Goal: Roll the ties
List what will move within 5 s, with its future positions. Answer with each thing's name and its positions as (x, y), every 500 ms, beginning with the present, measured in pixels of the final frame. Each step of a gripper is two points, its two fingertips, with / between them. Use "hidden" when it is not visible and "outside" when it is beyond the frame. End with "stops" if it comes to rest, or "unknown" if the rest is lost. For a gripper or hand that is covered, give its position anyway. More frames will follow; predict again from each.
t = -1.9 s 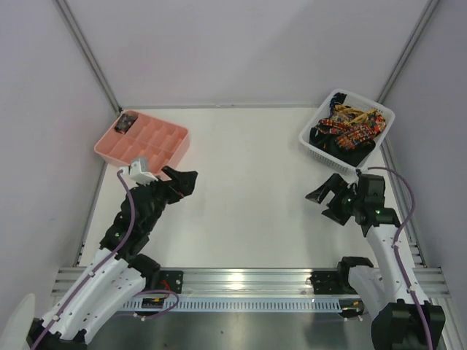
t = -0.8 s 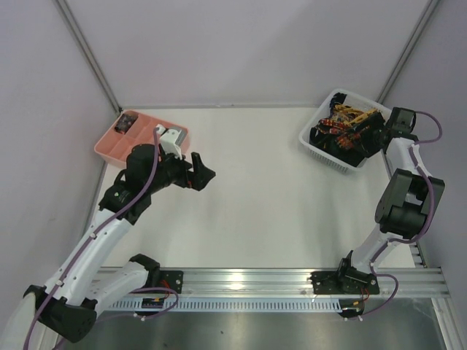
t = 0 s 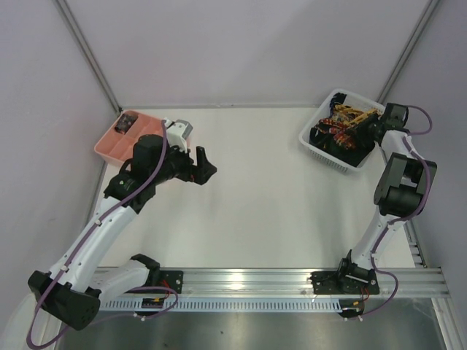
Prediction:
red patterned tie: (343, 134) (328, 114) (267, 150) (279, 202) (305, 219) (307, 224) (306, 225) (279, 228) (266, 232) (257, 234) (259, 231)
robot's left gripper: (194, 161)/(215, 168) (195, 164)/(216, 168) (184, 156)/(203, 159) (182, 164)/(197, 167) (250, 210)/(250, 210) (286, 224)/(286, 224) (273, 235)/(273, 235) (243, 247)/(243, 247) (223, 255)/(223, 255) (218, 255)/(218, 255) (216, 254)/(216, 254)
robot's right gripper: (346, 131)/(348, 135) (320, 91)/(320, 91) (272, 84)/(272, 84) (287, 164)/(287, 164) (330, 182)/(330, 182) (332, 189)/(333, 190) (325, 186)/(328, 188) (309, 177)/(326, 190) (317, 180)/(330, 197) (316, 184)/(325, 199) (339, 176)/(339, 177)

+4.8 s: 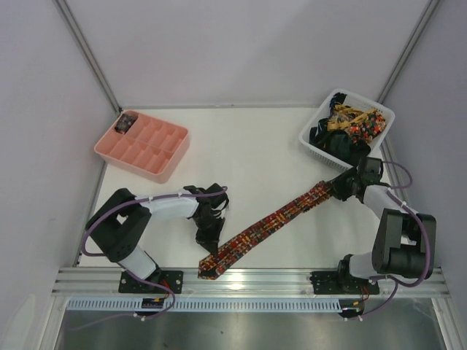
red patterned tie: (258, 232) (261, 230) (264, 228) (267, 226) (268, 224) (265, 224) (245, 218) (226, 211) stops
robot's left gripper: (215, 254)/(215, 254) (216, 254)/(216, 254) (215, 254)/(215, 254) (212, 248)/(212, 248) (232, 228)/(232, 228) (243, 237)/(243, 237) (214, 223)/(214, 223) (178, 209)/(178, 209) (224, 196)/(226, 196) (233, 205)/(234, 205) (222, 194)/(222, 193)
robot's right gripper: (325, 184)/(328, 188) (338, 171)/(343, 177) (352, 185)/(360, 199) (366, 185)/(366, 185) (363, 187)/(363, 187) (373, 200)/(373, 200) (354, 200)/(354, 200) (334, 193)/(337, 196) (290, 197)/(297, 198) (294, 198)/(301, 200) (300, 203)/(306, 205)

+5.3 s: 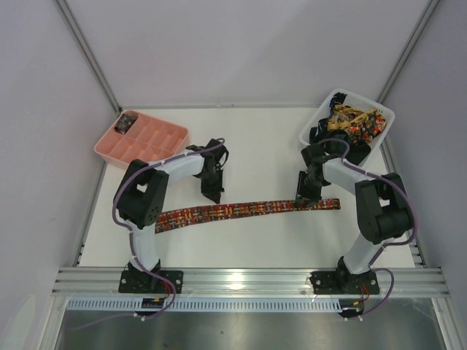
red patterned tie: (226, 211) (229, 224) (234, 225) (234, 223) (238, 222) (256, 219) (274, 215) (282, 214) (281, 216) (276, 225) (275, 226)
robot's left gripper: (218, 202)/(218, 202) (226, 215)/(226, 215) (224, 170)/(227, 169) (219, 154)/(221, 153) (213, 164)/(215, 163) (226, 159)/(228, 159) (222, 170)/(224, 170) (220, 173)/(222, 172) (210, 167)/(213, 166) (208, 171)/(211, 170) (217, 196)/(219, 195)
robot's right gripper: (297, 205)/(304, 206) (269, 155)/(276, 157) (269, 160)/(282, 161) (239, 207)/(239, 207) (245, 207)/(245, 207) (296, 192)/(301, 191) (298, 146)/(298, 146) (302, 150)/(302, 150) (266, 161)/(266, 161) (257, 195)/(259, 194) (278, 226)/(278, 226)

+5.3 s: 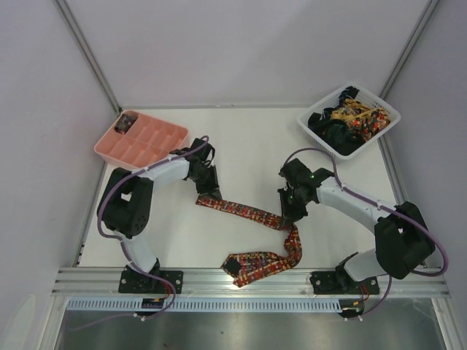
red patterned tie: (275, 226) (276, 223) (275, 192) (277, 172) (283, 174) (292, 193) (294, 200) stops
robot's left gripper: (219, 199)/(221, 198) (216, 201)/(217, 201) (212, 199)/(212, 199) (207, 197)/(207, 197) (206, 197)/(206, 197) (200, 197)/(200, 197) (196, 193)/(196, 193) (195, 189)/(198, 188) stops
robot's right gripper: (282, 224)/(283, 224) (286, 233)/(286, 233) (284, 190)/(284, 190) (277, 186)/(282, 185) (319, 199)/(322, 201) (359, 186)/(363, 190) (341, 180)/(349, 187) (344, 192)/(350, 198) (346, 193)/(348, 195) (348, 196)/(348, 196) (351, 196)/(351, 196)

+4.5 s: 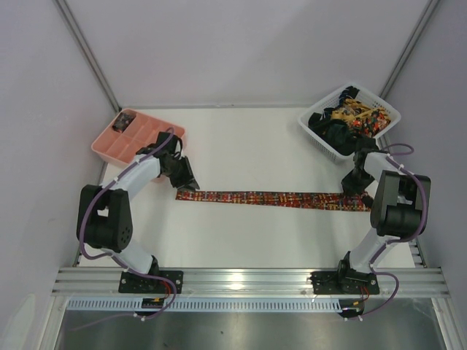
red patterned tie: (292, 200) (292, 200) (293, 200) (293, 200) (305, 201) (315, 203) stops
robot's left gripper: (195, 189)/(198, 188) (194, 189)/(198, 187) (183, 187)/(187, 185) (171, 188)/(176, 185) (169, 189)/(173, 186) (176, 191)/(179, 189) (185, 192)/(185, 192) (187, 194)/(187, 194) (189, 196)/(189, 196) (193, 192)/(196, 190) (194, 195)/(203, 191)
robot's right gripper: (348, 196)/(348, 196) (351, 197)/(351, 197) (332, 188)/(345, 196) (247, 188)/(248, 188) (247, 198)/(247, 198) (256, 198)/(259, 197) (209, 195)/(209, 195) (201, 200)/(201, 200) (200, 201)/(200, 201) (211, 193)/(211, 193) (216, 196)/(216, 196)

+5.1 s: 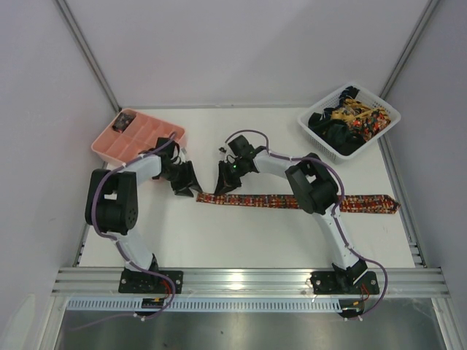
robot's left gripper: (193, 195)/(201, 191) (216, 202)/(218, 202) (225, 209)/(228, 208) (223, 210)/(226, 209) (191, 193)/(196, 190) (186, 196)/(194, 192) (189, 197)/(199, 193) (193, 201)/(201, 197) (193, 197)/(199, 195) (195, 199)/(201, 197) (197, 201)/(200, 199)
robot's right gripper: (216, 195)/(217, 195) (228, 178)/(229, 178) (234, 192)/(234, 192) (237, 186)/(237, 186) (216, 190)/(217, 190) (210, 184)/(211, 184) (204, 194)/(205, 194) (218, 191)/(219, 191) (216, 194)/(217, 195) stops

